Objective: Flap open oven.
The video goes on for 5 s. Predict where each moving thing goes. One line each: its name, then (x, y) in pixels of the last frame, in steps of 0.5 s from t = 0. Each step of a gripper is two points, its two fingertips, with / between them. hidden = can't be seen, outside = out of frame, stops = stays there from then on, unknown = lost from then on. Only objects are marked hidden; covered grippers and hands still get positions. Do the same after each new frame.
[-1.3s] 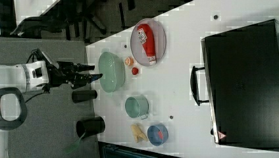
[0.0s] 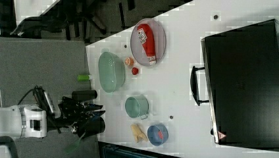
oven door with black handle: (207, 86) (207, 86) (207, 86) (207, 86) (207, 86) (207, 86) (205, 86) (201, 85) (197, 85) stops
robot gripper: (103, 107)/(105, 112) (125, 107)/(128, 111) (148, 107)/(152, 109) (175, 97)/(178, 99) (196, 91)/(198, 92) (203, 90)/(205, 92) (202, 90)/(204, 91) (194, 88)/(196, 89) (187, 87)/(189, 88) (176, 83)/(179, 85) (162, 77)/(165, 79)

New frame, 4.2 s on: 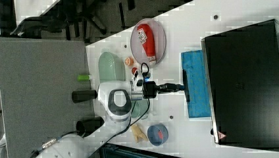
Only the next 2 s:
robot gripper: (184, 87)/(186, 88) (170, 80)/(172, 82) (156, 74)/(158, 76) (142, 67)/(145, 70) (111, 80)/(114, 84)

